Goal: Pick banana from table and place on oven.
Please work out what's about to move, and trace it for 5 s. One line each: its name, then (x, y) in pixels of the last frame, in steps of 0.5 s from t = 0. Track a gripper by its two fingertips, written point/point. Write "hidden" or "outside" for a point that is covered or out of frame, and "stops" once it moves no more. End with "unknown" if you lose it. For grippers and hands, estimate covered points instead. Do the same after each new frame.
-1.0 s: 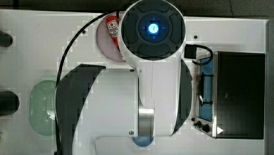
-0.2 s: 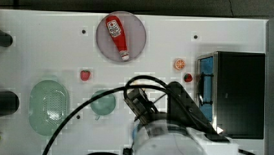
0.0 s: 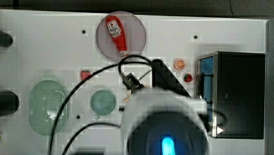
peeled toy banana: (134, 92) hidden (134, 92) (134, 92) (134, 92) hidden hidden hidden (176, 91) (231, 92) (238, 93)
gripper: (156, 112)/(136, 86) (153, 102)/(140, 85) (152, 100)/(140, 85) (146, 101)/(135, 87) (141, 101)/(132, 90) (137, 96)/(133, 91) (139, 90)/(134, 84) (142, 93)/(135, 86) (186, 91)/(179, 81) (242, 102)/(236, 94) (255, 107)/(248, 100)

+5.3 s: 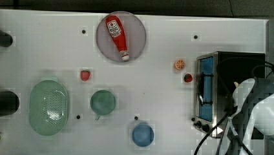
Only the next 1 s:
peeled toy banana: (243, 94) (238, 92) (234, 90)
gripper: (259, 105)/(246, 94) (259, 100)/(238, 86) outside/(253, 93)

